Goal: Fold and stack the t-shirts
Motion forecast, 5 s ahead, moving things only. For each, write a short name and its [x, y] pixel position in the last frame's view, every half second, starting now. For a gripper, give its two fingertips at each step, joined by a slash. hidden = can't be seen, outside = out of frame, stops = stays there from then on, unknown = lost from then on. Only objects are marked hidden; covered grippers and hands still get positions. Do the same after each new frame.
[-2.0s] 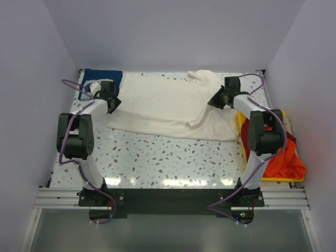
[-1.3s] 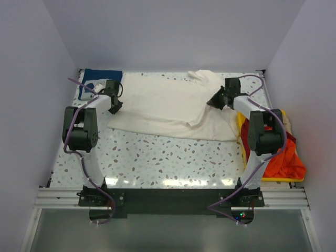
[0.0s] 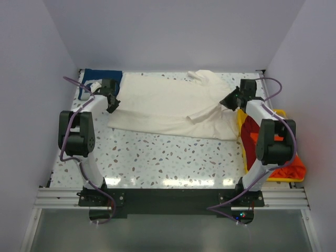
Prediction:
robot's left gripper: [114, 108]/[114, 108] [113, 108]/[113, 108] [115, 107]/[115, 107] [113, 106]/[117, 102] [114, 105]/[118, 101] [115, 104]/[119, 99] [116, 103]/[120, 99] [124, 102]/[128, 99] [170, 112]/[175, 112] [189, 120]/[196, 121] [193, 119]/[200, 119]
robot's right gripper: [221, 102]/[221, 102] [222, 103]/[222, 103] [222, 104]/[222, 104] [219, 94]/[223, 98] [200, 111]/[205, 114] [200, 115]/[208, 119] [198, 110]/[205, 115] [194, 97]/[200, 102] [199, 97]/[206, 102] [207, 107]/[214, 112] [208, 109]/[215, 113]

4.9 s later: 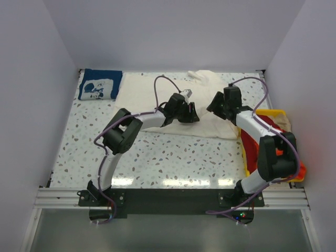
robot's left gripper: [192, 119]/[199, 120] [197, 110]/[202, 109] [192, 110]/[196, 108] [187, 109]/[191, 106] [186, 108]/[190, 106] [183, 108]/[187, 105] [167, 105]/[172, 101] [120, 119]/[128, 113] [112, 132]/[119, 125] [115, 124]/[118, 119] [116, 122]/[116, 122]
robot's right gripper: [208, 109]/[215, 113] [209, 113]/[215, 116] [209, 115]/[212, 117] [206, 114]/[209, 115] [201, 112]/[203, 112] [198, 103]/[201, 104] [194, 90]/[201, 92] [205, 108]/[213, 111] [209, 127]/[218, 132] [215, 131]/[226, 138] [218, 132]/[226, 139]

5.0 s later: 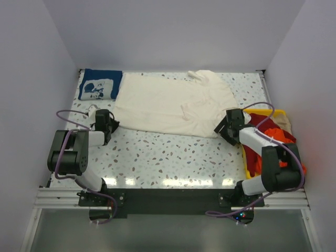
cream t-shirt: [176, 105] [175, 109] [173, 119] [171, 129] [169, 134] [169, 134] [169, 134] [169, 134] [169, 134] [169, 133] [167, 132]
robot's left gripper: [116, 122]/[116, 122] [110, 123]/[110, 123] [100, 135]/[100, 135] [94, 148]/[98, 141] [100, 121]/[108, 112] [120, 95]/[126, 92] [117, 97]/[123, 95] [118, 96]/[119, 96] [119, 99]/[119, 99] [111, 94]/[111, 94] [108, 96]/[108, 96]
robot's right gripper: [217, 132]/[227, 140] [225, 131]/[225, 131] [228, 134]/[228, 134] [229, 140]/[233, 143] [213, 118]/[222, 123] [206, 101]/[214, 105] [203, 100]/[212, 104] [203, 100]/[212, 104] [203, 101]/[211, 105] [203, 95]/[212, 98] [208, 94]/[217, 97]

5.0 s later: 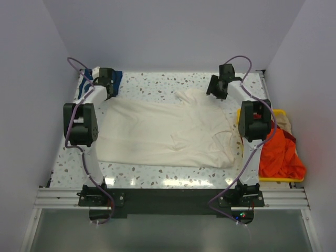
cream t-shirt: [167, 132] [167, 132] [167, 132] [167, 132] [166, 130] [163, 125] [163, 124] [161, 128] [161, 133] stops
robot's left gripper: [108, 96]/[108, 96] [110, 95]/[110, 95] [111, 95]/[111, 95] [111, 95]/[111, 95] [110, 95]/[110, 95] [107, 87]/[107, 87] [106, 89]/[106, 89] [102, 96]/[102, 96] [101, 107]/[101, 107] [100, 115]/[100, 115] [99, 119]/[99, 119]
robot's right gripper: [208, 94]/[217, 97] [204, 94]/[213, 96] [200, 94]/[206, 95] [200, 92]/[205, 93] [204, 92]/[204, 92] [210, 83]/[210, 83] [214, 84]/[214, 84] [219, 103]/[219, 103] [221, 113]/[221, 113] [221, 125]/[221, 125] [220, 128]/[220, 128]

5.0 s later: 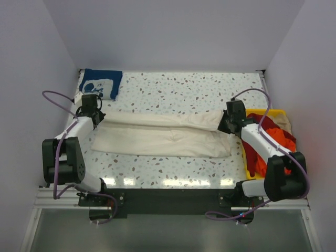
robot's left gripper: [99, 118]/[99, 118] [96, 120]/[100, 116] [126, 118]/[130, 116] [142, 120]/[145, 119] [145, 121]/[148, 119] [148, 121]/[151, 120] [151, 122]/[154, 121] [155, 123]/[158, 122] [175, 121]/[180, 122] [190, 124]/[198, 128] [191, 127]/[200, 133]
robot's right gripper: [220, 128]/[220, 128] [216, 129]/[221, 130] [206, 120]/[213, 122] [196, 116]/[205, 117] [194, 119]/[199, 120] [197, 122]/[197, 122] [196, 129]/[196, 129] [194, 144]/[196, 144] [202, 125]/[210, 126] [210, 131]/[219, 132] [213, 139]/[220, 140]

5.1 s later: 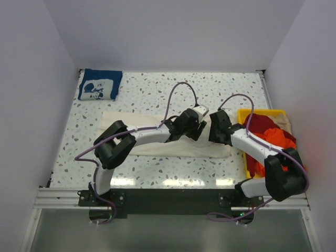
robot's left gripper: [191, 127]/[200, 134] [190, 132]/[196, 136] [186, 131]/[189, 133] [184, 133]/[185, 134] [181, 137]/[182, 138] [179, 139]/[180, 140] [179, 137]/[185, 140] [184, 138]/[187, 140] [185, 139]/[185, 139] [185, 136]/[185, 136] [182, 137]/[184, 138]
robot's right gripper: [213, 138]/[220, 140] [213, 138]/[219, 140] [215, 139]/[219, 140] [217, 138]/[219, 139] [220, 141]/[221, 142] [217, 140]/[221, 141] [215, 144]/[220, 145] [214, 143]/[217, 144] [215, 143]/[215, 143] [215, 144]/[215, 144] [212, 151]/[214, 151]

